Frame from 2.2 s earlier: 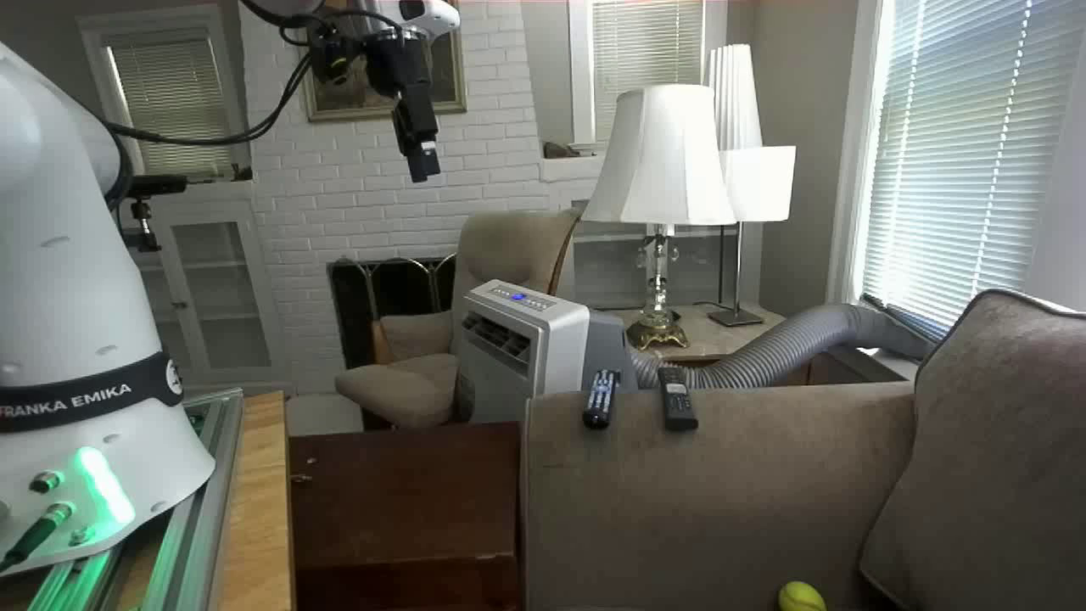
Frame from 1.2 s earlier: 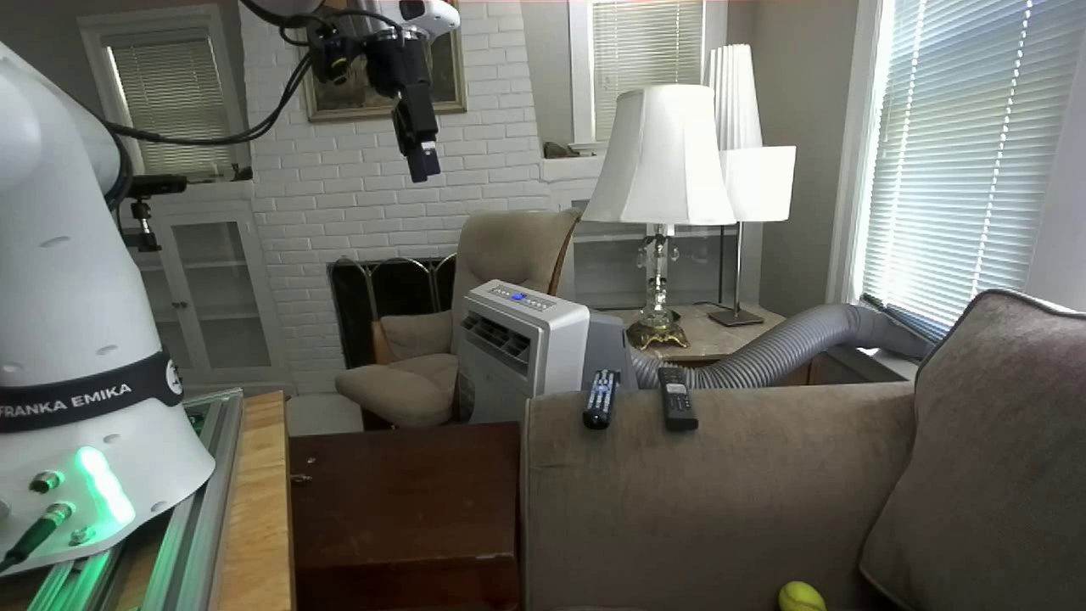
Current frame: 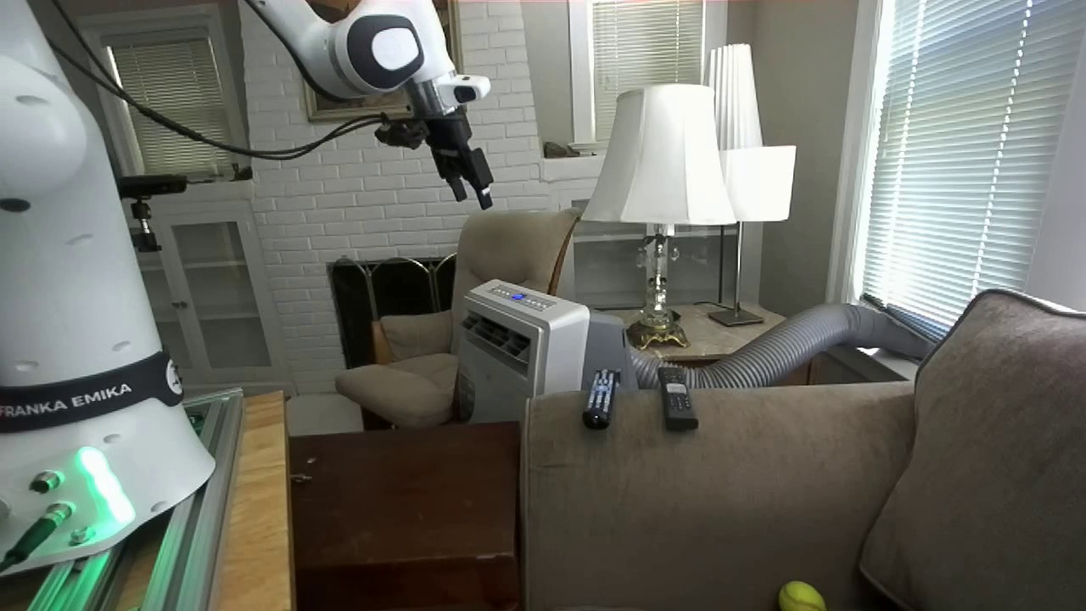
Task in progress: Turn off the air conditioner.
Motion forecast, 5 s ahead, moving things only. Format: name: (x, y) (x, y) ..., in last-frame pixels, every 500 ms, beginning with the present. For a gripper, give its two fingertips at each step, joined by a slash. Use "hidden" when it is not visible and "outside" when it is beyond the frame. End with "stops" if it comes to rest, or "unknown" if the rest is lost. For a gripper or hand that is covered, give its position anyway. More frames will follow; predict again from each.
gripper: (487, 207)/(464, 200) (490, 206)/(465, 198) (495, 208)/(471, 199) (511, 213)/(489, 206) (516, 232)/(494, 225) (501, 246)/(485, 242) (494, 256)/(490, 255) (495, 270)/(495, 270) (492, 276)/(492, 276) stops

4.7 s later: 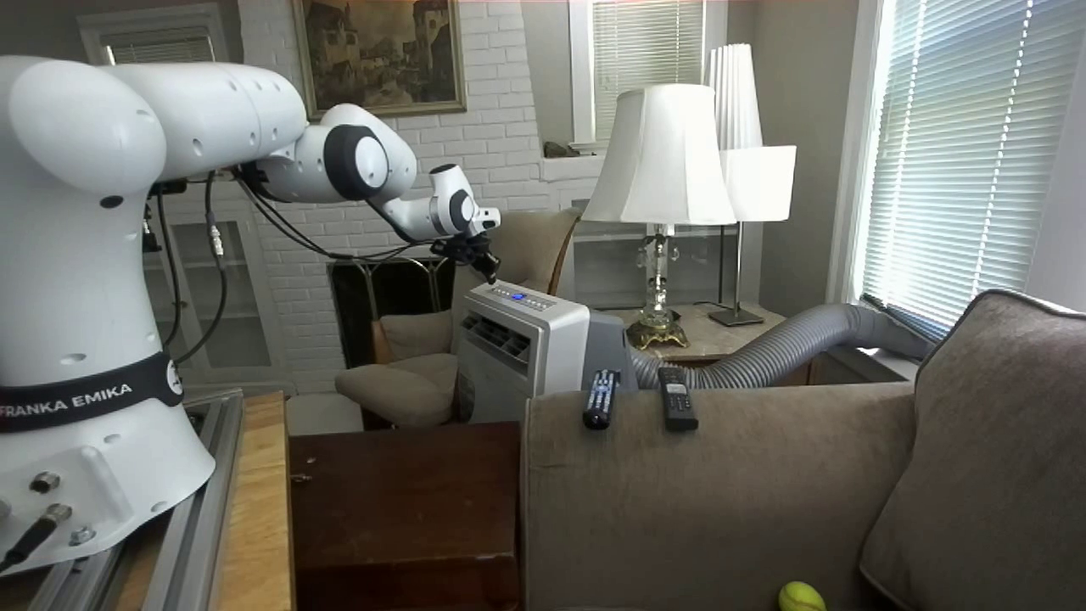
gripper: (493, 282)/(493, 282) (494, 283)/(493, 283) (494, 287)/(494, 287) (494, 288)/(494, 287) (494, 285)/(494, 285) (495, 286)/(494, 286) (495, 286)/(494, 286) (502, 248)/(501, 248) (530, 202)/(520, 200) (523, 170)/(504, 170) (518, 149)/(498, 148)

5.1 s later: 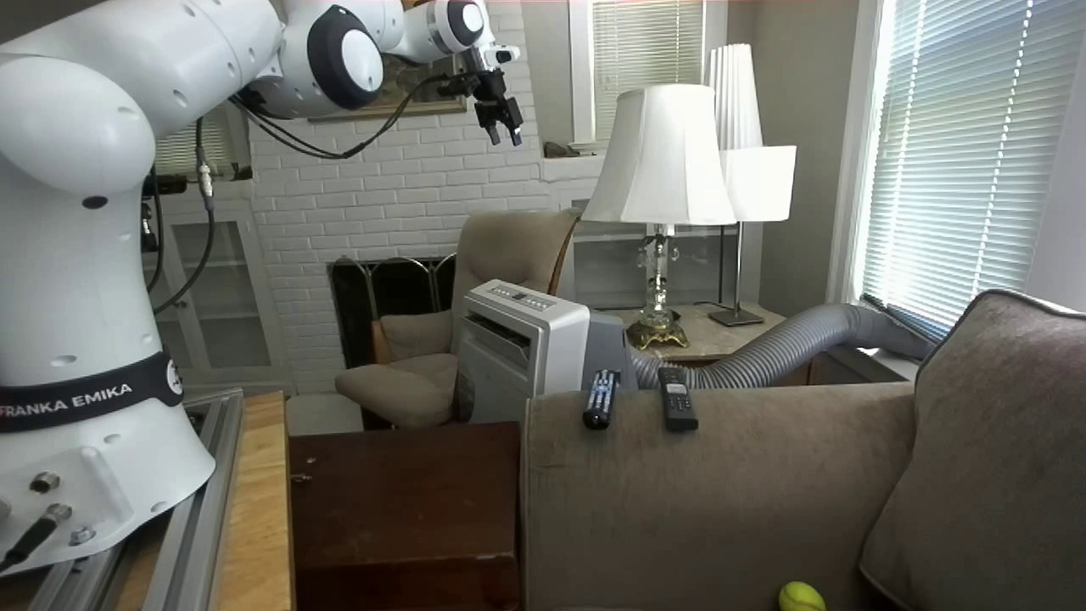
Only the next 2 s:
gripper: (519, 143)/(500, 143) (527, 115)/(508, 114) (528, 94)/(510, 92) (526, 96)/(507, 96) (527, 96)/(499, 98)

